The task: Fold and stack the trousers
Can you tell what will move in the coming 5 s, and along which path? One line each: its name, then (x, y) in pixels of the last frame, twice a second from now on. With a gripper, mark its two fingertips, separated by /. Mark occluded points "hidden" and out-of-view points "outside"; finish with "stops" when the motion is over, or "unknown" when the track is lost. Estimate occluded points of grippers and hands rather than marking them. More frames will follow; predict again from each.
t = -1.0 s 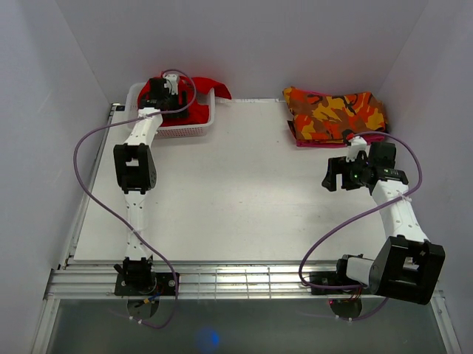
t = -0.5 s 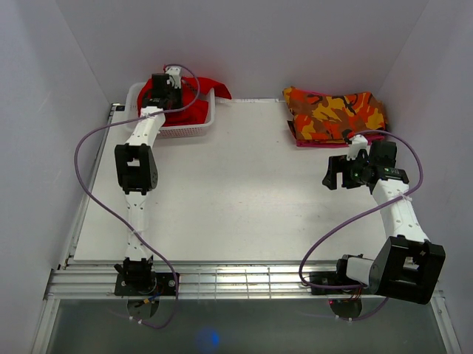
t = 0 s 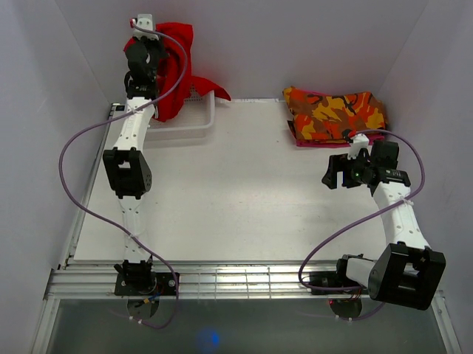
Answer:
red trousers: (170, 72) (180, 41) (243, 163) (267, 192) (268, 193) (268, 193) (268, 193) (268, 193) (266, 191) (232, 175) (224, 175)
white plastic basket: (173, 115) (177, 123) (176, 126) (176, 126) (174, 121) (167, 105) (166, 107) (166, 107) (166, 107) (164, 106) (160, 107)
robot's left gripper: (161, 32)/(161, 32) outside (244, 113)/(244, 113) (209, 124)/(215, 126) (196, 159)/(198, 159) (185, 142)/(195, 141) (195, 178)/(206, 177) (208, 179)/(214, 178) (203, 172)/(203, 172) (154, 141)/(154, 141) (148, 146)/(148, 146)
robot's right gripper: (323, 180)/(344, 176) (319, 177)/(338, 172) (314, 172)/(332, 166) (306, 173)/(323, 166) (307, 181)/(324, 172) (307, 190)/(323, 180) (294, 197)/(308, 186) (296, 196)/(305, 188) (305, 192)/(314, 186) (301, 202)/(315, 189) (281, 232)/(286, 211)

